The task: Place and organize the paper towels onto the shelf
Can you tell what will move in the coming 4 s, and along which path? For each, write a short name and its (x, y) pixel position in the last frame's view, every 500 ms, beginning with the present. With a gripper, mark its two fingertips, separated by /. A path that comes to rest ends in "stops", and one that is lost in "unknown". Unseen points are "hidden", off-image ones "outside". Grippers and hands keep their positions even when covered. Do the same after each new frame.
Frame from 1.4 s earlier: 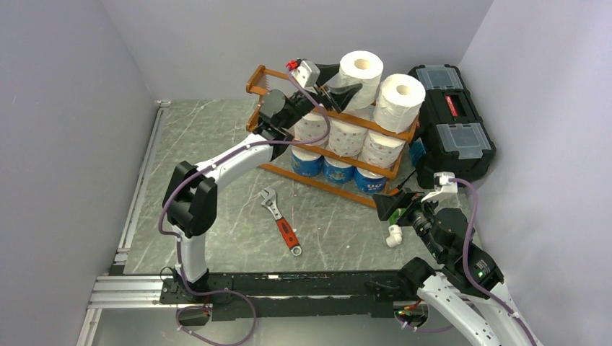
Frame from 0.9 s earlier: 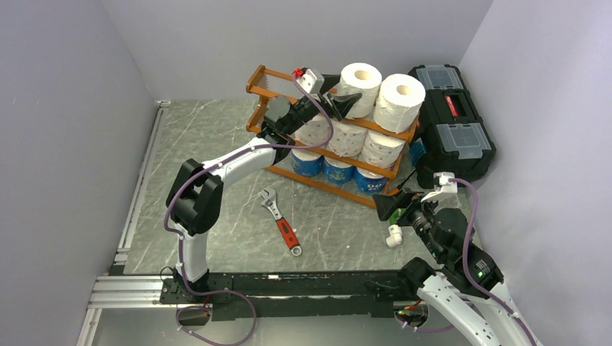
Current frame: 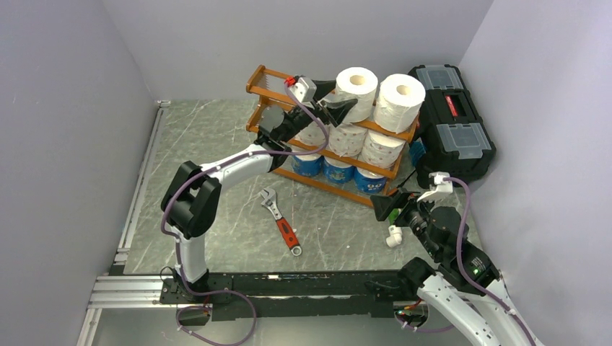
robot's left gripper: (341, 83)/(356, 99) (343, 85)/(358, 101) (347, 83)/(361, 99) (341, 84)/(359, 103) (334, 82)/(354, 101) (267, 87)/(295, 91) (206, 170)/(233, 158) (196, 200)/(223, 188) (195, 204)/(222, 190)
robot's right gripper: (372, 195)/(397, 196) (371, 196)/(396, 197) (371, 196)/(395, 197) (371, 196)/(395, 197) (371, 196)/(395, 197) (362, 194)/(386, 194) (342, 194)/(364, 193) (334, 191)/(358, 191) (337, 187)/(361, 187)

